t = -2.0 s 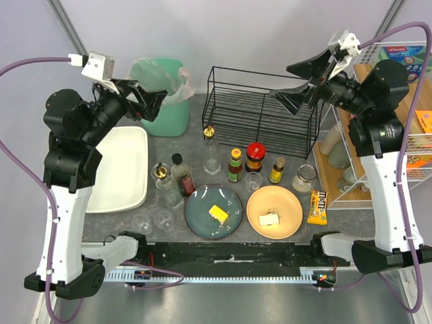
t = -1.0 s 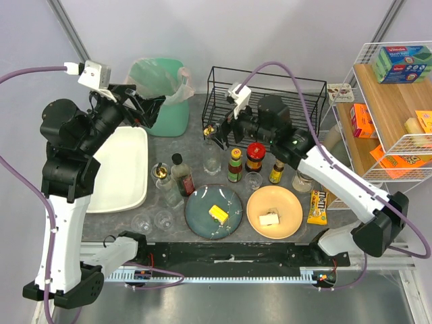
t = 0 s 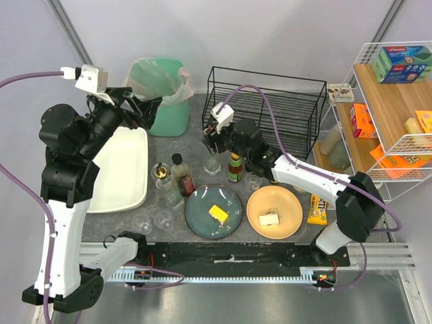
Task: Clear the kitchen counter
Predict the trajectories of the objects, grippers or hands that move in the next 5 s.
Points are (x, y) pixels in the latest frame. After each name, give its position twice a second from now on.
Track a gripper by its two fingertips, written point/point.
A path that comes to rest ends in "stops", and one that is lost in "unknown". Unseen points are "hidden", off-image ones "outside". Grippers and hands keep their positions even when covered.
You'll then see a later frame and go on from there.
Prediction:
clear glass bottle with gold pourer: (211, 153) (210, 152) (210, 147) (215, 104) (274, 56) (301, 49) (308, 60) (308, 77) (309, 80) stops
robot's right gripper: (202, 139)/(214, 129) (203, 138)/(209, 133) (201, 132)/(207, 126) (211, 85)/(220, 80) (278, 28)/(289, 27) (308, 22)/(319, 23) (316, 36)/(326, 37) (313, 49)/(322, 50) (311, 54)/(324, 56) (313, 37)/(342, 42) (274, 58)/(302, 48)

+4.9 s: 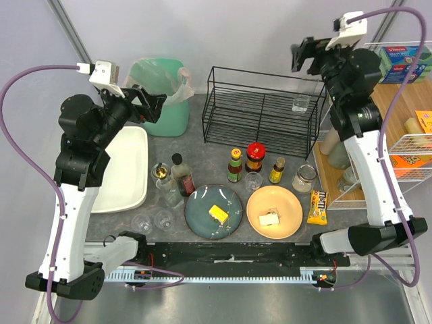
clear glass bottle with gold pourer: (169, 189) (169, 189) (169, 189) (169, 189) (169, 189) (167, 184) (166, 179) (166, 172) (181, 144) (214, 95) (257, 60)
robot's left gripper: (139, 90)/(164, 94) (129, 96)/(155, 97) (116, 98)/(143, 97) (118, 99)/(145, 98) (119, 99)/(145, 98) (118, 99)/(145, 98) (116, 99)/(143, 98) (115, 99)/(141, 97) (112, 98)/(139, 95) (119, 96)/(145, 93) (122, 94)/(148, 92)
robot's right gripper: (292, 46)/(323, 41) (201, 141)/(211, 117) (166, 186)/(169, 159) (160, 187)/(164, 164) (159, 184)/(162, 171) (158, 181)/(159, 174) (158, 178)/(160, 170) (158, 160)/(160, 151) (171, 133)/(175, 124) (211, 66)/(219, 60) (253, 38)/(262, 35)

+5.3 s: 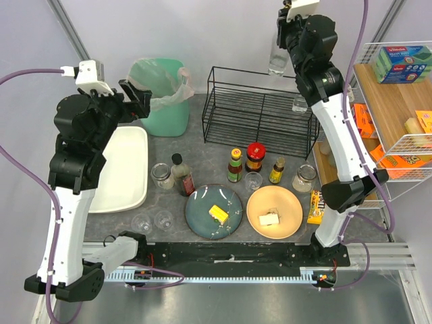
clear glass bottle with gold pourer: (281, 42) (276, 51) (277, 65) (275, 69) (271, 74) stops
robot's left gripper: (124, 94)/(149, 91) (124, 93)/(149, 90) (124, 93)/(150, 91) (125, 94)/(150, 91) (125, 95)/(150, 92) (125, 95)/(150, 92) (131, 97)/(157, 95) (135, 99)/(160, 98) (132, 99)/(157, 98) stops
robot's right gripper: (280, 19)/(290, 17) (276, 29)/(284, 27) (276, 42)/(283, 40) (277, 47)/(284, 45) (270, 53)/(277, 52) (264, 51)/(282, 47) (270, 37)/(297, 31) (235, 79)/(255, 60) (192, 153)/(198, 128) (179, 170)/(184, 149) (175, 174)/(178, 159)

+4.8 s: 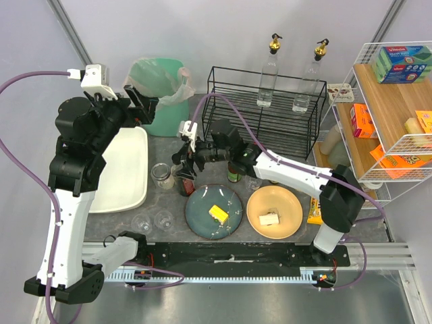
red-label bottle with black cap: (182, 176) (182, 175) (185, 158) (188, 139) (196, 117) (232, 68) (235, 55) (234, 54) (233, 53) stops
robot's right gripper: (174, 174)/(177, 155) (174, 168)/(177, 159) (173, 166)/(176, 158) (175, 151)/(179, 143) (191, 100)/(197, 92) (220, 45)/(229, 39) (229, 31)/(237, 26) (228, 28)/(236, 24) (228, 29)/(236, 25) (231, 25)/(240, 22) (231, 22)/(239, 20)

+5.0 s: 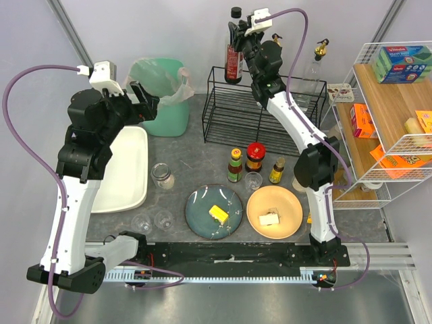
red-label bottle with black cap: (234, 50) (233, 52) (231, 69) (230, 72) stops
green-label sauce bottle with yellow cap: (235, 166) (235, 166) (235, 166) (235, 166) (235, 166) (235, 166) (235, 166) (235, 166) (234, 166) (229, 153) (218, 117)
robot's left gripper: (132, 101)/(157, 98) (133, 101)/(158, 98) (133, 101)/(158, 98) (133, 101)/(158, 98) (133, 101)/(158, 98) (154, 104)/(176, 107) (182, 116)/(198, 123) (174, 111)/(192, 116) (173, 111)/(191, 115) (168, 111)/(188, 114) (163, 110)/(183, 113)
robot's right gripper: (231, 22)/(239, 20) (230, 26)/(239, 24) (227, 47)/(235, 45) (225, 50)/(237, 46) (220, 35)/(244, 27) (226, 57)/(249, 45) (228, 139)/(245, 125) (227, 159)/(239, 149) (228, 156)/(234, 151) (224, 143)/(230, 138) (213, 105)/(220, 99)

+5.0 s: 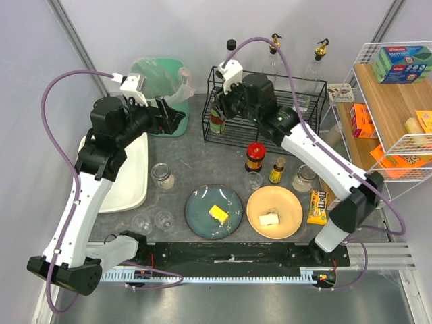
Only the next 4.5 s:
green-label sauce bottle with yellow cap: (217, 113) (218, 93) stops
robot's right gripper: (212, 103)/(220, 97) (210, 80)/(218, 74) (213, 79)/(221, 74) (211, 80)/(219, 76) (209, 77)/(222, 71) (207, 73)/(225, 64) (223, 87)/(246, 75) (243, 143)/(264, 133) (245, 154)/(266, 147) (248, 157)/(265, 153)

